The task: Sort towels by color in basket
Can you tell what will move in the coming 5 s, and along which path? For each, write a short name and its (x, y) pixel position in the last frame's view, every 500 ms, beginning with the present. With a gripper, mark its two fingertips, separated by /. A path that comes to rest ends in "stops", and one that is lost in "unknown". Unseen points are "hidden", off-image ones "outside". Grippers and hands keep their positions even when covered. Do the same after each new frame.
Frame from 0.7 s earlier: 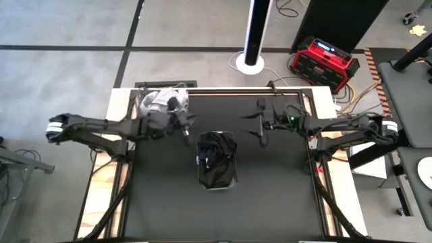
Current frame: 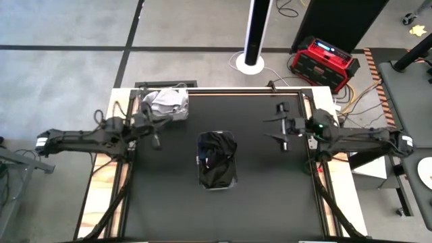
left gripper: (173, 118)/(157, 113) (168, 121)/(151, 117) (163, 124)/(146, 122) (164, 126)/(146, 122) (167, 126)/(149, 123) (168, 127)/(151, 123) (170, 128)/(152, 124) (172, 129)/(154, 125) (173, 130)/(156, 126) stops
right gripper: (264, 134)/(263, 122) (276, 136)/(273, 124) (288, 139)/(284, 126) (284, 142)/(283, 129) (280, 142)/(279, 131) stops

